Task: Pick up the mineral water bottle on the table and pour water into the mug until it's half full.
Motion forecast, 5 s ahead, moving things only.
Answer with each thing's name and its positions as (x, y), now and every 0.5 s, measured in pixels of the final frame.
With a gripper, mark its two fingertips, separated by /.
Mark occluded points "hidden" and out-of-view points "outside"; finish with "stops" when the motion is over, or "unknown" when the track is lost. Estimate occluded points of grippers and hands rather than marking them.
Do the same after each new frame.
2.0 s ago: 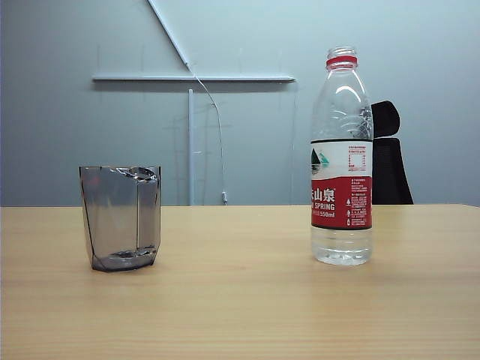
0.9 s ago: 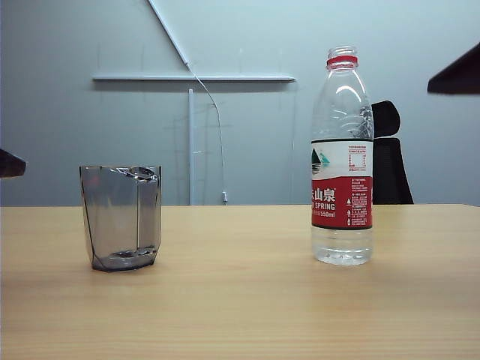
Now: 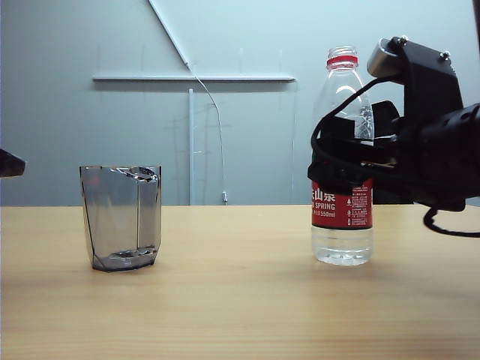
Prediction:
clear water bottle with red label: (342, 158) (335, 158) (329, 157) (297, 148) (236, 141) (224, 138) (222, 141) (227, 142) (231, 139) (235, 141) (237, 141)
robot's left gripper: (25, 169)/(25, 169) (25, 169)/(25, 169) (25, 169)/(25, 169) (13, 147)/(13, 147) outside stops
robot's right gripper: (311, 175)/(375, 185) (291, 186)/(352, 194) (308, 187)/(343, 191) (276, 172)/(309, 171) (231, 176)/(257, 161) (226, 175)/(244, 152) (238, 174)/(248, 145) (246, 172)/(252, 141) (251, 167)/(255, 135) (254, 166)/(255, 134) (258, 164)/(258, 132)

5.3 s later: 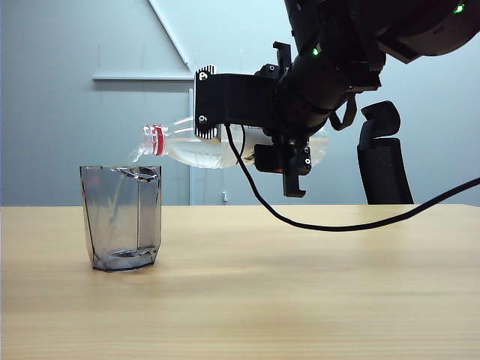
clear water bottle with red label: (238, 142) (237, 138) (239, 137) (243, 138) (245, 138) (245, 138) (243, 133) (243, 130) (243, 130) (236, 125) (258, 106)
robot's right gripper: (258, 164)/(257, 132) (258, 161)/(257, 128) (261, 160)/(260, 127) (265, 160)/(264, 128) (265, 159)/(264, 127) (265, 158)/(263, 126) (265, 157)/(263, 124) (265, 151)/(263, 119) (263, 153)/(263, 122) (253, 154)/(260, 124) (240, 136)/(265, 120)

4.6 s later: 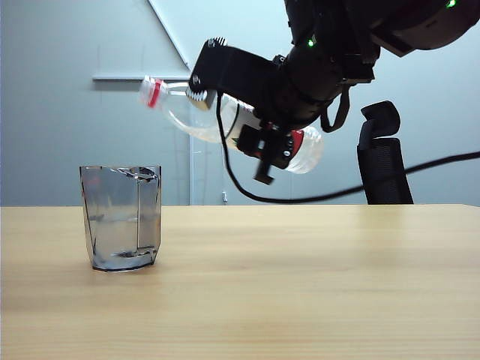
clear water bottle with red label: (234, 123) (264, 102) (300, 102) (324, 140) (325, 155) (331, 159) stops
robot's right gripper: (249, 154)/(259, 124) (240, 124)/(268, 112) (282, 135)/(313, 143) (298, 168)/(331, 177) (299, 186)/(332, 193) (296, 194)/(347, 204) (303, 191)/(364, 204) (345, 160)/(406, 192) (381, 59)/(381, 60) (398, 17)/(398, 18) outside

